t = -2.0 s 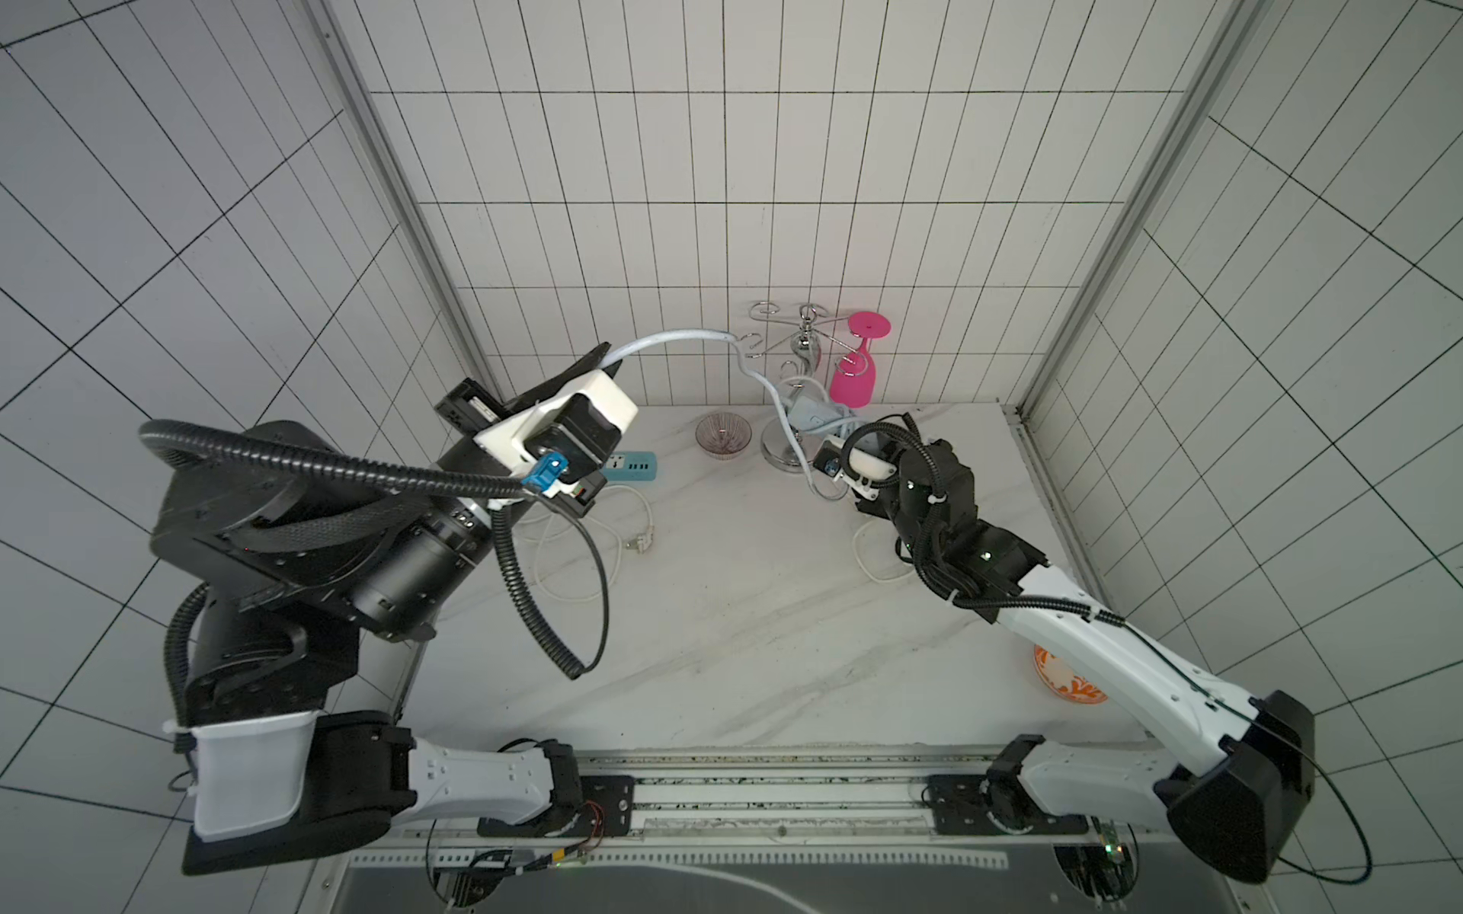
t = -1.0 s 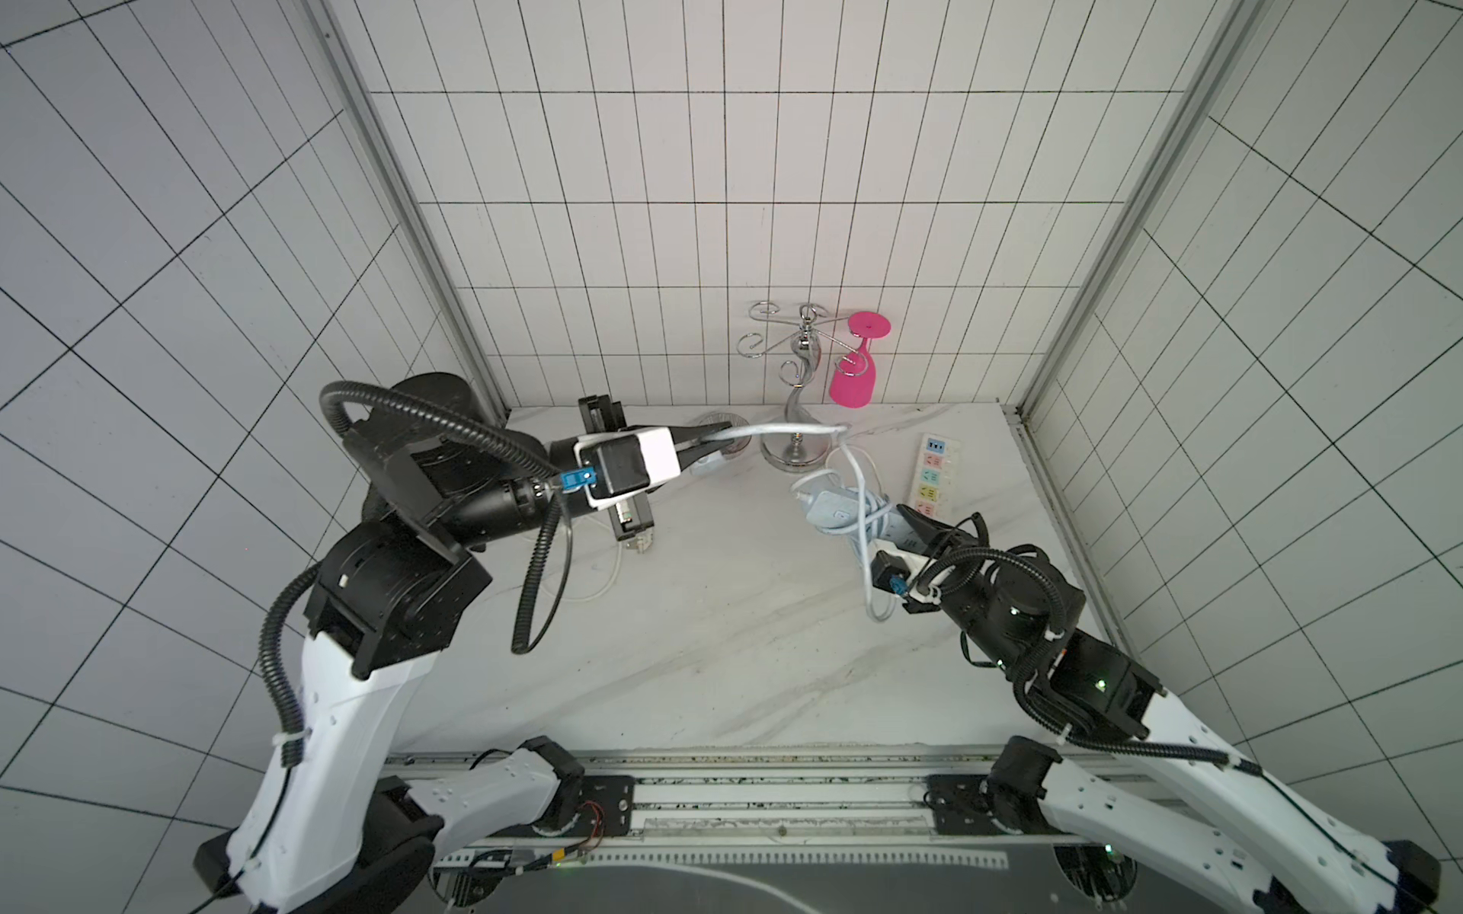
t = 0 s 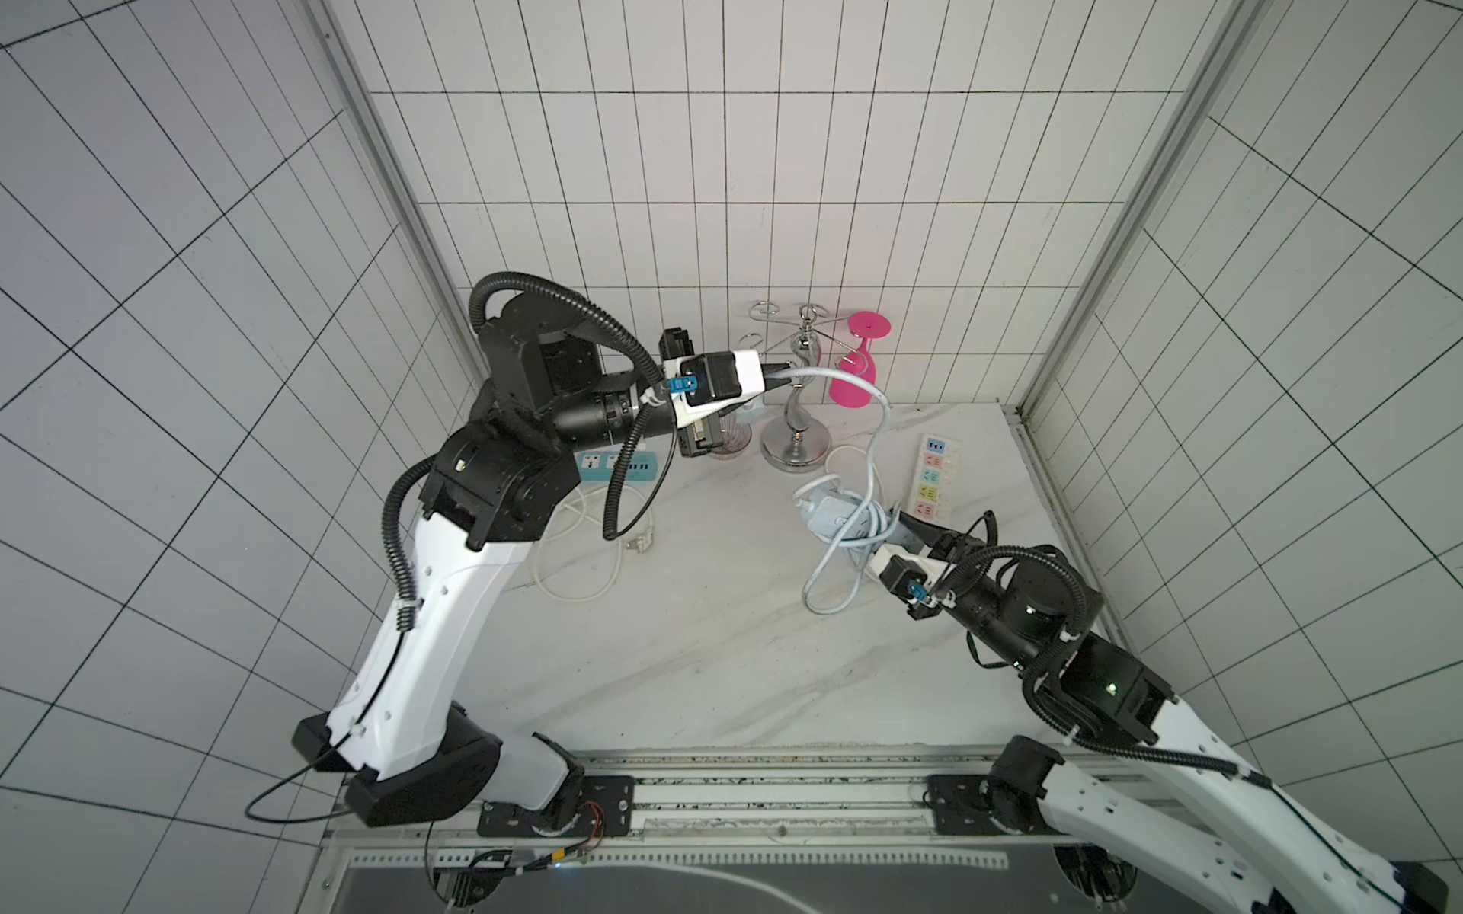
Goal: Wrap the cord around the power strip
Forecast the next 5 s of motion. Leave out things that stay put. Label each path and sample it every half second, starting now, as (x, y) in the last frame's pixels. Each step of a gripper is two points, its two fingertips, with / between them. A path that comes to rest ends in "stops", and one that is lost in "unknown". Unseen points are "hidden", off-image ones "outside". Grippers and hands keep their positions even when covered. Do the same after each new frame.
light blue power strip with cord: (848, 519) (837, 521) (857, 469) (865, 379) (853, 360) (840, 355) (840, 369) (818, 402) (803, 450) (800, 498) (800, 525)
robot's left gripper: (787, 374)/(788, 378) (826, 392)/(827, 396) (738, 458)/(739, 460) (702, 475)/(703, 478) (675, 473)/(676, 476) (737, 559)/(737, 562) (749, 516)/(749, 520) (772, 474)/(773, 478) (809, 425)/(809, 429) (795, 406)/(795, 409) (767, 391)/(767, 394)
robot's right gripper: (871, 541)/(890, 513) (855, 539)/(874, 510) (868, 488)/(896, 461) (887, 398)/(918, 381) (884, 386)/(912, 368) (870, 389)/(895, 370) (881, 402)/(909, 380) (849, 445)/(870, 420) (833, 490)/(849, 461) (832, 530)/(844, 498) (829, 559)/(839, 524)

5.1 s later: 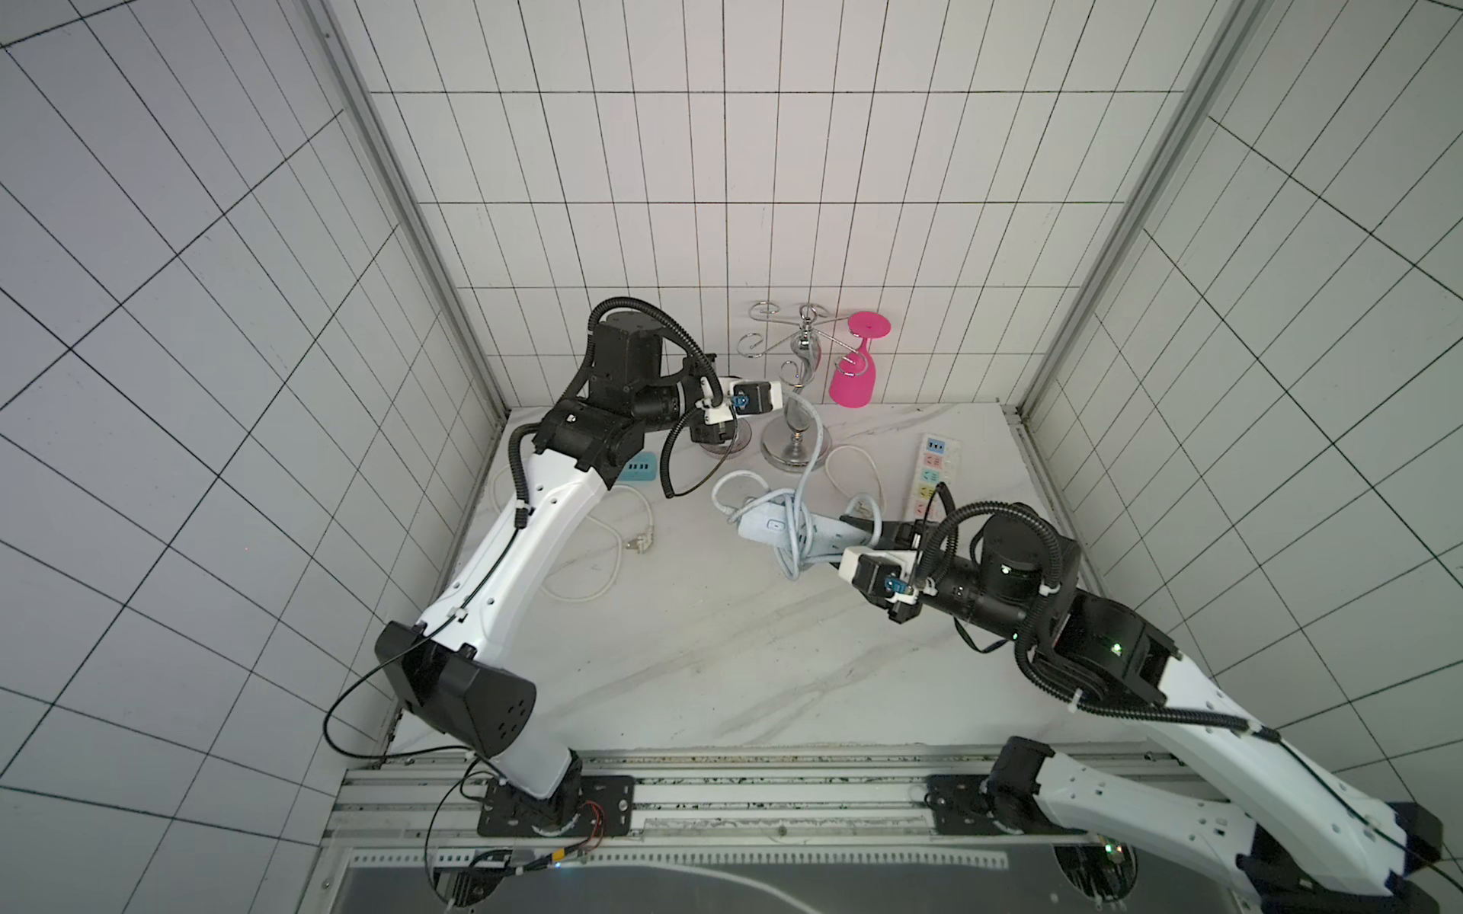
light blue power strip with cord: (800, 530) (808, 481) (779, 404) (777, 388) (773, 431) (775, 510) (766, 533) (766, 538) (769, 542) (771, 551) (774, 566)
robot's left gripper: (770, 390)/(770, 392) (752, 423)/(753, 426) (749, 472)/(749, 475) (742, 476)/(742, 479) (740, 448)/(740, 451) (769, 450)/(769, 454) (769, 455)/(769, 458) (783, 456)/(782, 459) (795, 444)/(794, 446) (789, 435)/(788, 437) (764, 420)/(764, 423)
robot's right gripper: (830, 557)/(840, 522) (840, 511)/(861, 476) (801, 437)/(827, 412) (801, 420)/(823, 397) (807, 465)/(821, 436) (807, 535)/(813, 502) (808, 560)/(812, 526) (806, 564)/(810, 530) (809, 562)/(814, 528) (810, 575)/(813, 540) (809, 587)/(812, 551)

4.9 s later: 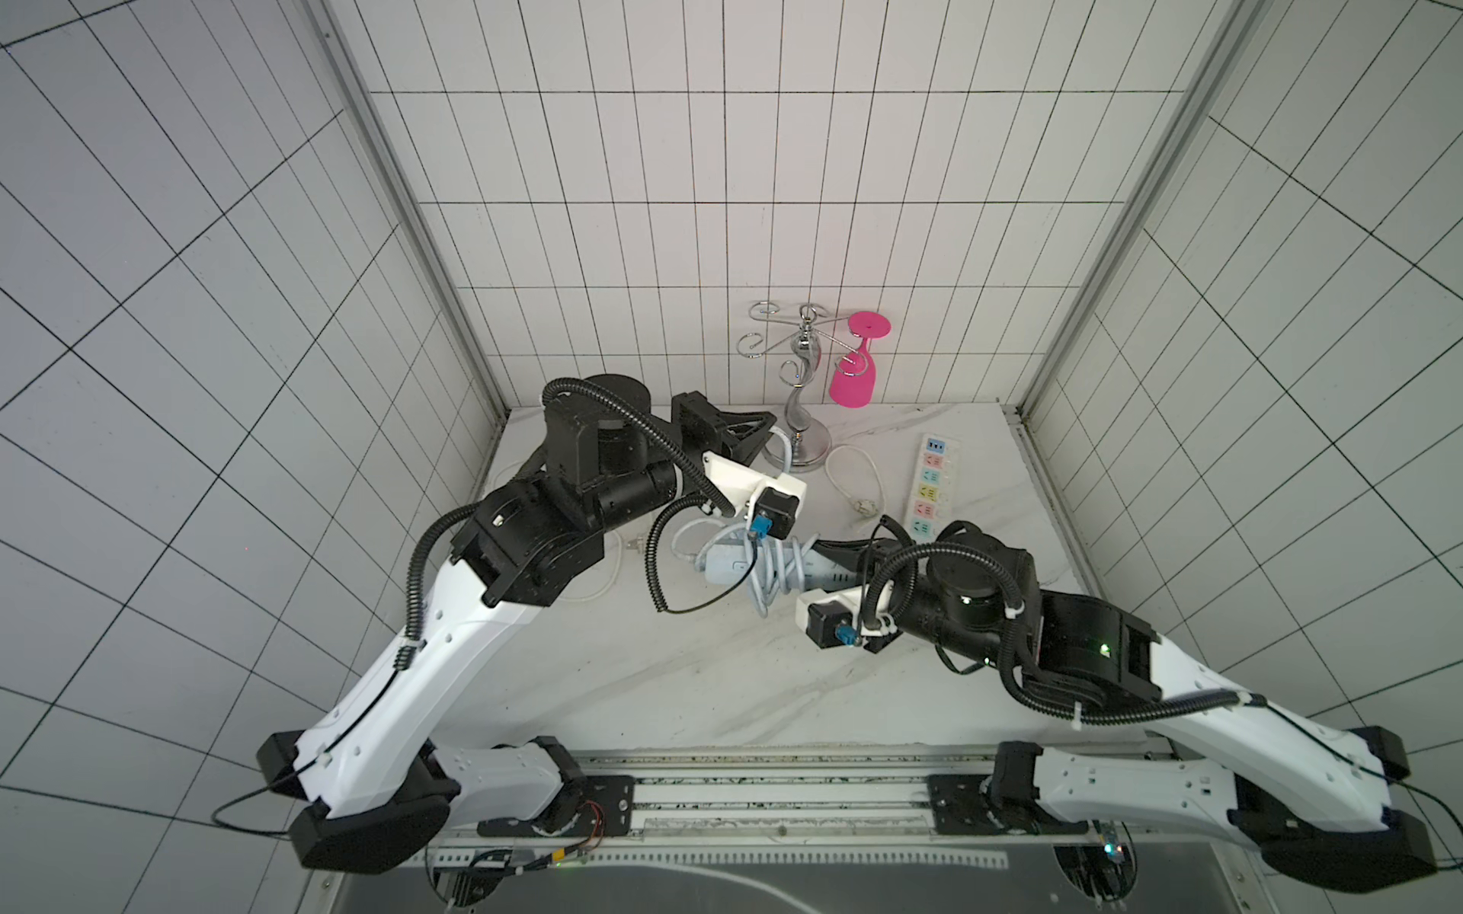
light blue power strip with cord: (773, 564) (782, 576) (775, 551) (759, 500) (748, 447) (751, 420) (771, 386) stops
robot's left gripper: (768, 419)/(768, 423) (740, 446)/(741, 450) (733, 461)/(734, 464) (714, 447)/(715, 450) (711, 459)/(713, 463) (759, 488)/(764, 502) (759, 487)/(766, 506) (750, 445)/(764, 468) (772, 415)/(789, 452) (800, 417)/(816, 455) (795, 412)/(811, 446)
robot's right gripper: (808, 586)/(811, 550) (816, 593)/(818, 557) (805, 567)/(814, 530) (777, 504)/(798, 473) (784, 450)/(809, 425) (784, 431)/(811, 406) (799, 407)/(830, 383) (788, 418)/(818, 392) stops

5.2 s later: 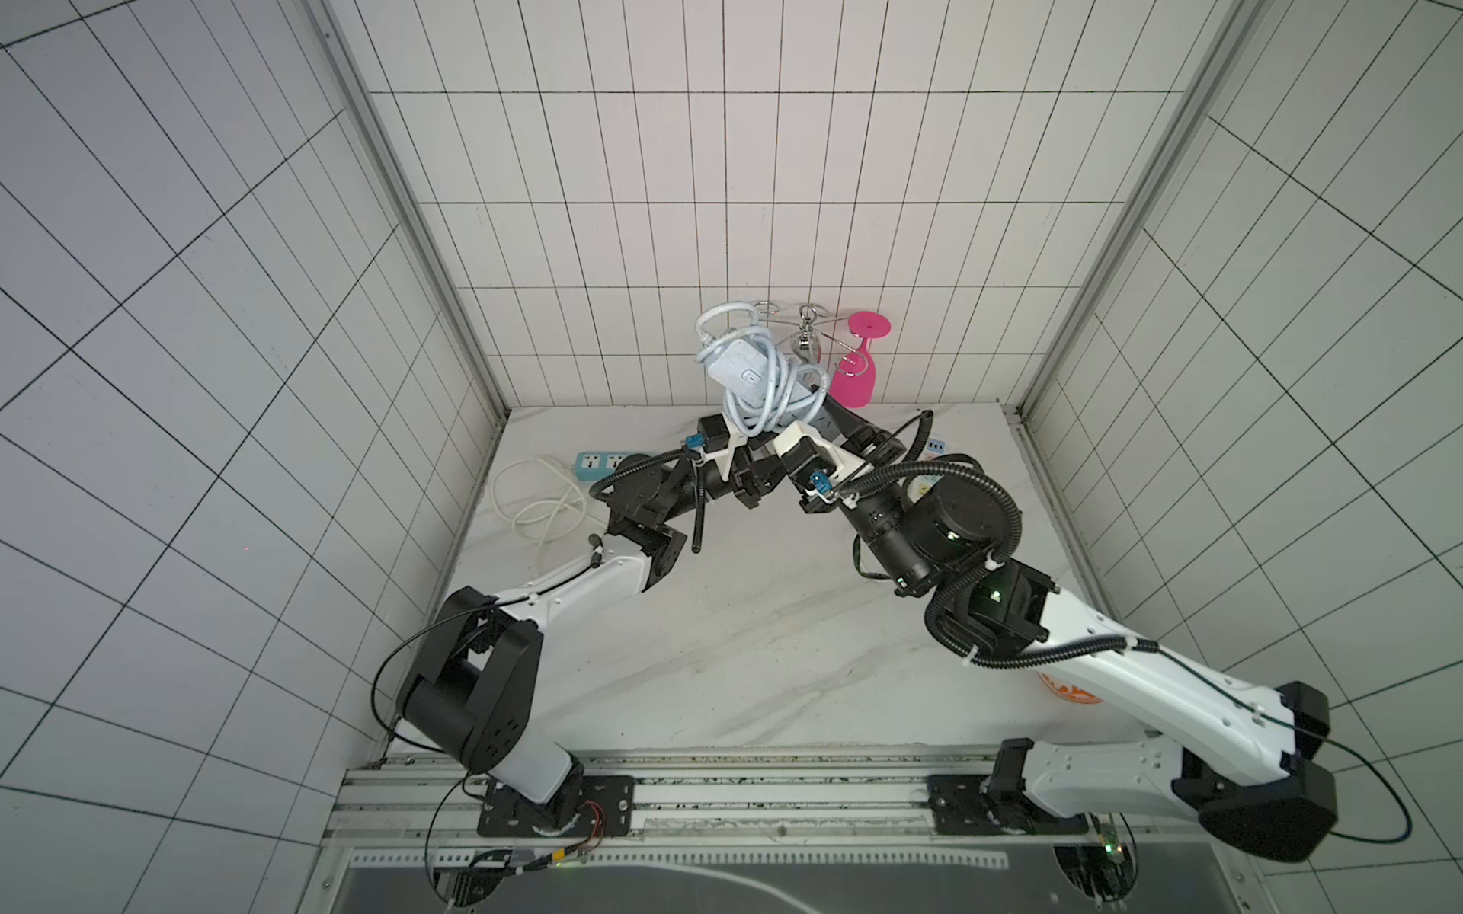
light blue power strip with cord: (766, 377) (767, 379) (768, 382) (766, 413) (760, 472) (757, 551) (754, 576) (739, 596) (734, 592) (757, 580) (777, 574)
robot's left gripper: (798, 419)/(811, 445) (768, 457)/(777, 476) (748, 475)/(756, 497) (732, 446)/(740, 477) (742, 425)/(747, 460) (753, 442)/(757, 475) (726, 467)/(733, 495) (712, 480)/(723, 507) (702, 474)/(715, 500) stops
robot's right gripper: (786, 415)/(816, 388) (823, 390)/(853, 366) (800, 410)/(820, 385) (795, 437)/(811, 410) (797, 492)/(807, 462) (790, 557)/(795, 526) (792, 585)/(795, 554) (776, 614)/(778, 583) (765, 612)/(770, 583) (781, 603)/(790, 579) (798, 600)/(810, 578)

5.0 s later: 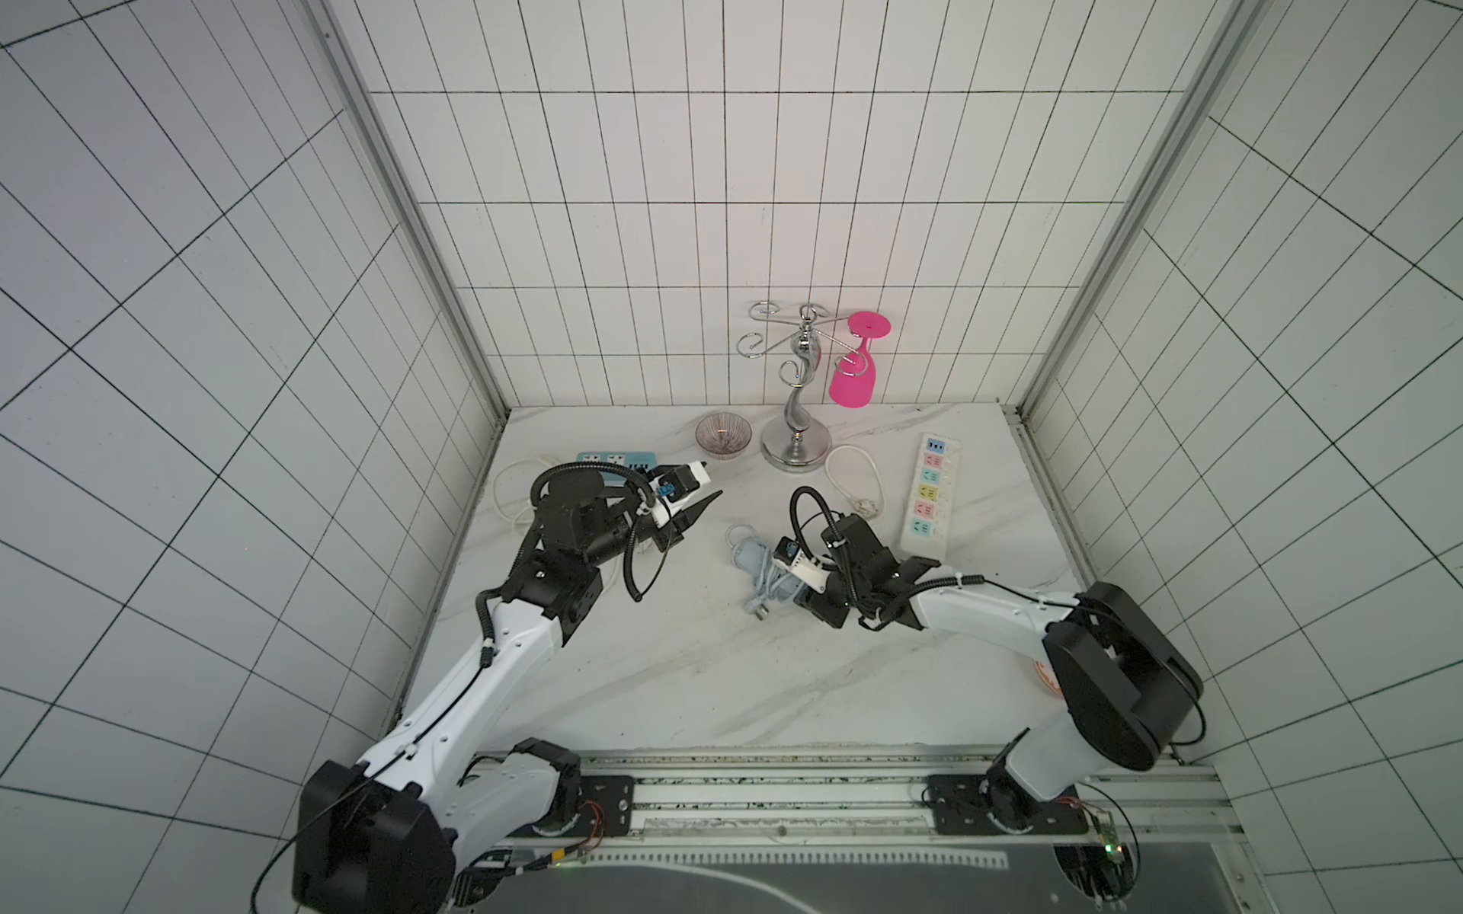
robot's left gripper: (704, 467)/(719, 491) (683, 457)/(704, 477) (659, 457)/(684, 470) (607, 452)/(643, 461) (564, 503)/(627, 501) (530, 517)/(590, 503) (542, 527)/(598, 514) stops
robot's right gripper: (798, 600)/(810, 578) (799, 601)/(810, 581) (793, 619)/(820, 574) (839, 524)/(891, 486) (945, 504)/(1006, 503) (942, 543)/(1001, 546) stops

